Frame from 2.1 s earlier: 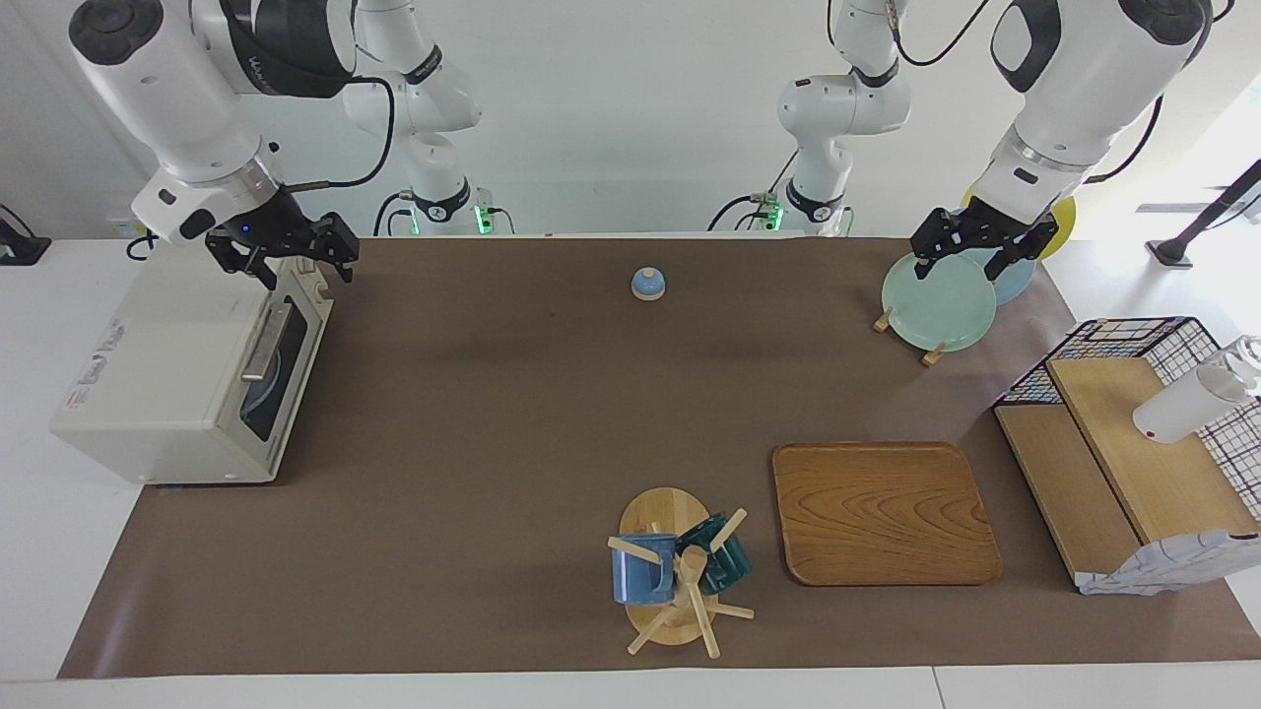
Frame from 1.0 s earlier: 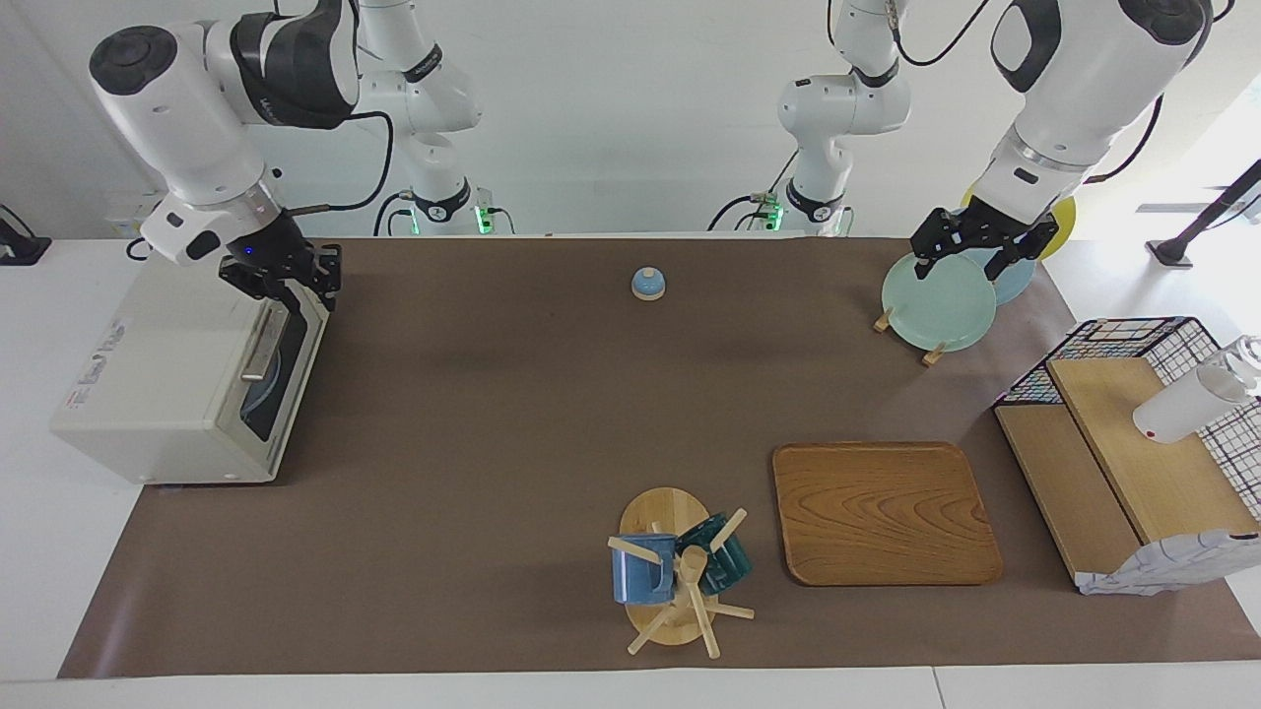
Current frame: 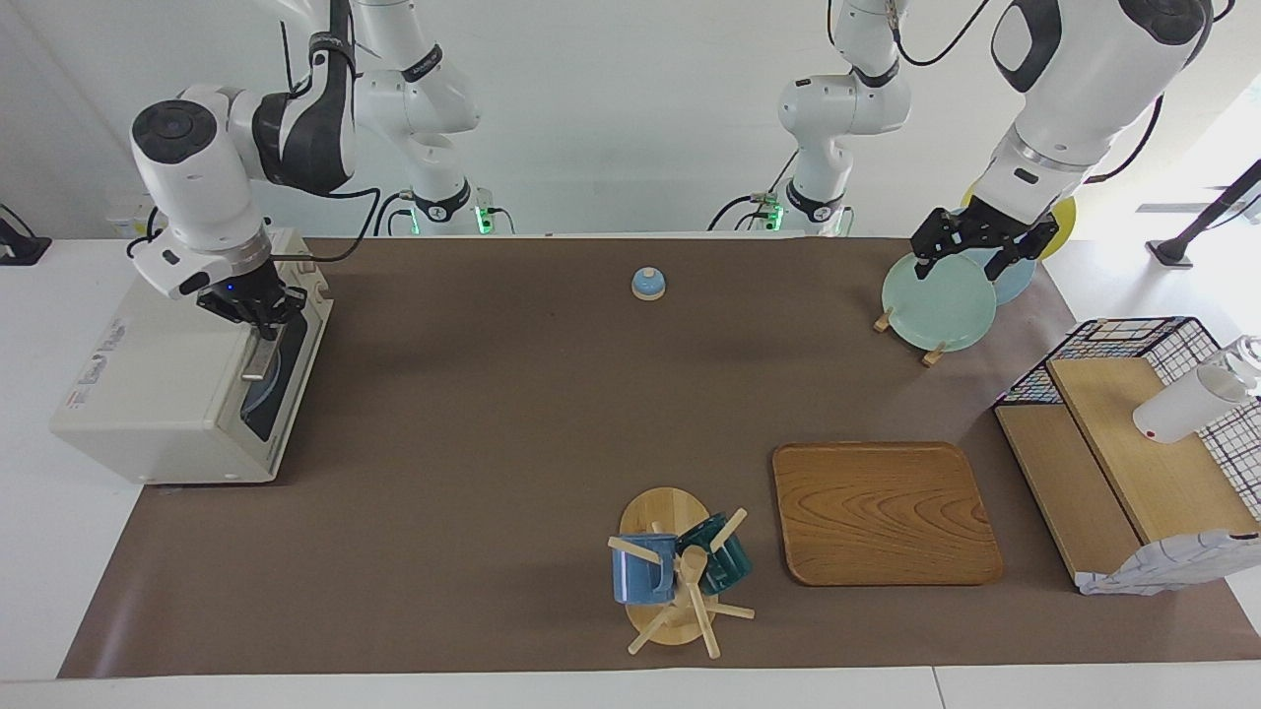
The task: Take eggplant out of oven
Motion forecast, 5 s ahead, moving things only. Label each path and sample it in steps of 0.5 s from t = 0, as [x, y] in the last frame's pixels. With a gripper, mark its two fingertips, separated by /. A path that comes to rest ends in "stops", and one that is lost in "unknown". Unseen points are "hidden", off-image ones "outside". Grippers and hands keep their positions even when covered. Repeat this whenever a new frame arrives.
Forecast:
toaster oven door: [278, 370] [280, 370] [295, 374] [318, 384] [338, 394] stops
light blue plate: [274, 380] [274, 380] [274, 380] [274, 380] [274, 380] [278, 380] [278, 380] [278, 380] [278, 380] [281, 375] [344, 378]
dark purple eggplant: hidden hidden [244, 374] [259, 372] [277, 370] [284, 370] [284, 370] [284, 370] [284, 370] [287, 367] [328, 375]
robot's right gripper: [267, 334]/[268, 334] [275, 338]/[276, 338] [317, 356]/[317, 356] [367, 380]/[367, 380] [395, 408]/[395, 408] [405, 413]/[405, 413] [439, 399]/[452, 398] [328, 364]/[362, 368] [321, 374]/[351, 376] [338, 370]/[341, 370] [381, 365]/[382, 365]

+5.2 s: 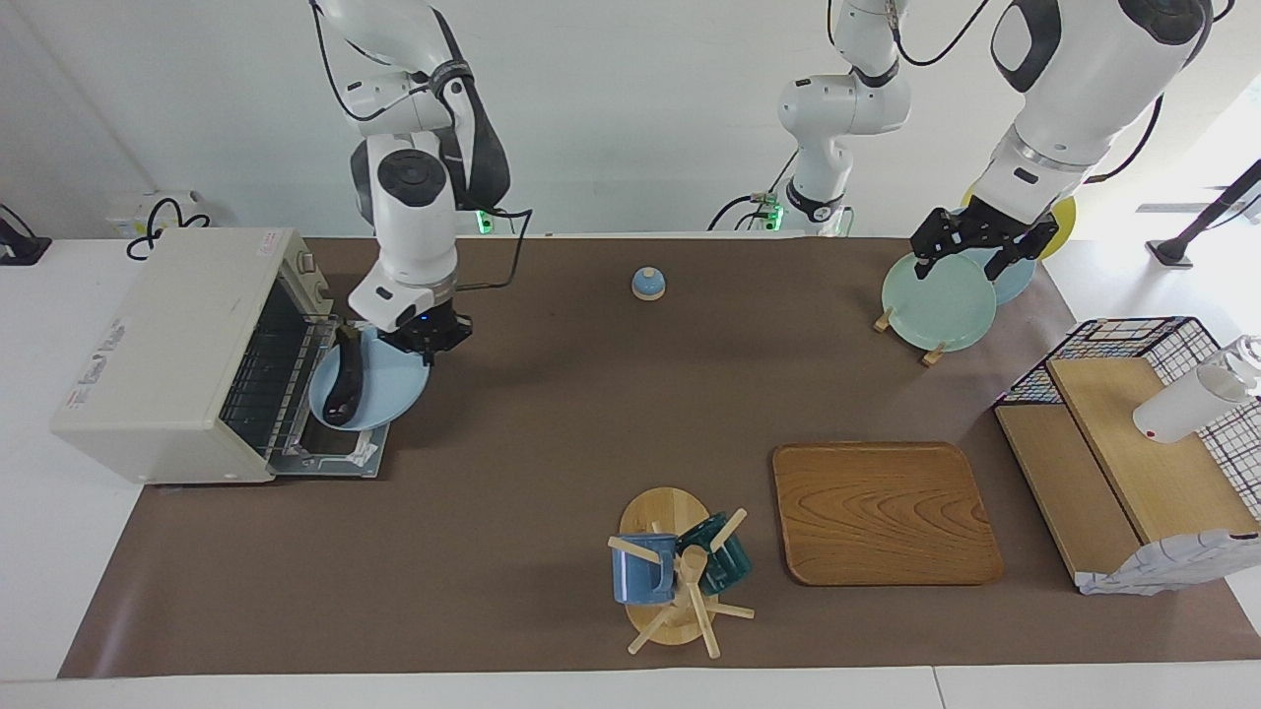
light blue plate: [368, 380] [514, 388] [614, 396] [648, 398] stops
dark purple eggplant: [345, 378] [489, 385] [590, 390] [627, 390] [646, 397] stops
robot's left gripper: [924, 274]/[989, 274] [924, 274]/[990, 274] [925, 275]/[991, 275] [925, 275]/[990, 275] [926, 276]/[991, 275] [908, 284]/[974, 285] [792, 318]/[853, 323] [684, 384]/[740, 392] [632, 411]/[685, 421] [621, 406]/[672, 417] [622, 408]/[670, 417]
robot's right gripper: [425, 363]/[426, 363] [585, 370]/[586, 370] [667, 387]/[668, 387] [701, 389]/[702, 389] [685, 394]/[716, 393] [568, 393]/[604, 393] [491, 400]/[492, 400] [440, 411]/[440, 411] [412, 415]/[413, 415] [397, 413]/[397, 413] [395, 412]/[396, 412]

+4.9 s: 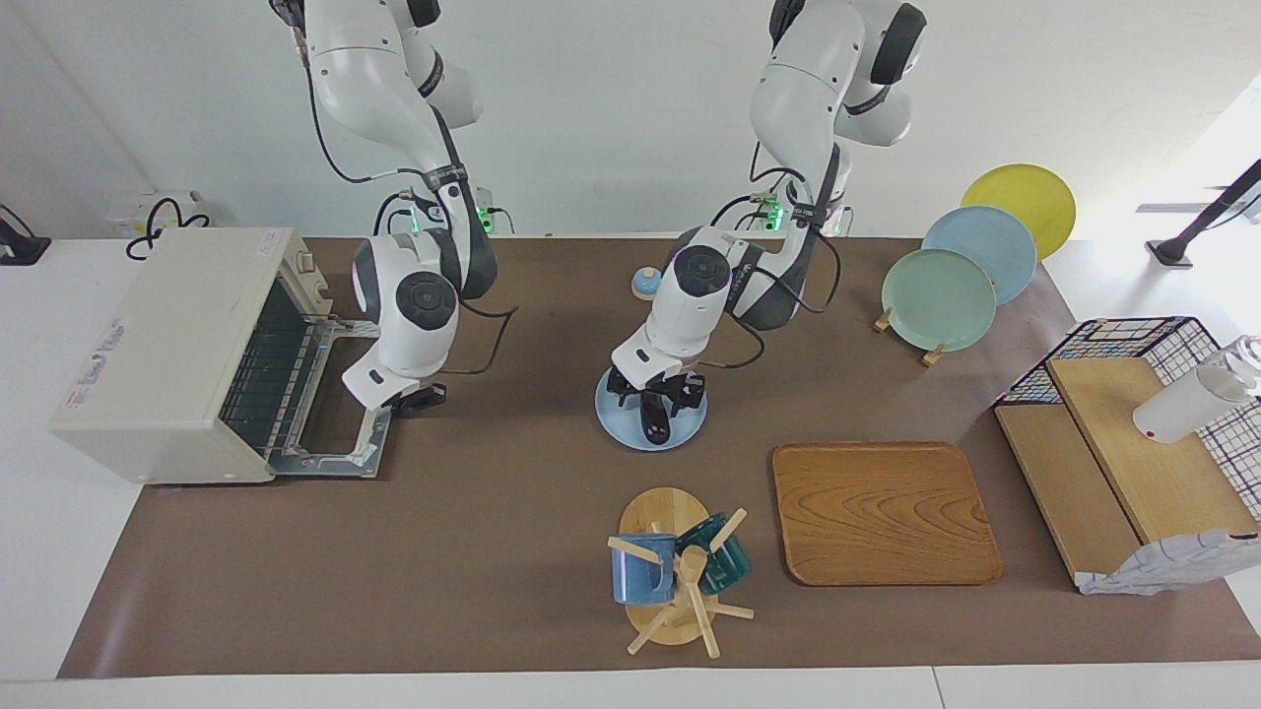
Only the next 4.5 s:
toaster oven door: [343, 398] [329, 390] [306, 380] [283, 372] stops
dark purple eggplant: [654, 402] [650, 402] [742, 433] [850, 469] [876, 501] stops
robot's left gripper: [622, 407]/[670, 416] [637, 411]/[657, 415] [711, 410]/[733, 411] [841, 468]/[863, 467] [860, 510]/[881, 509] [850, 508]/[890, 507] [860, 493]/[917, 493] [903, 408]/[966, 406] [918, 301]/[985, 300] [897, 277]/[960, 274]
robot's right gripper: [396, 413]/[396, 413] [376, 391]/[377, 391] [306, 359]/[307, 359] [286, 334]/[286, 334] [263, 303]/[264, 303] [272, 301]/[313, 298] [267, 296]/[337, 287] [278, 295]/[348, 286] stops

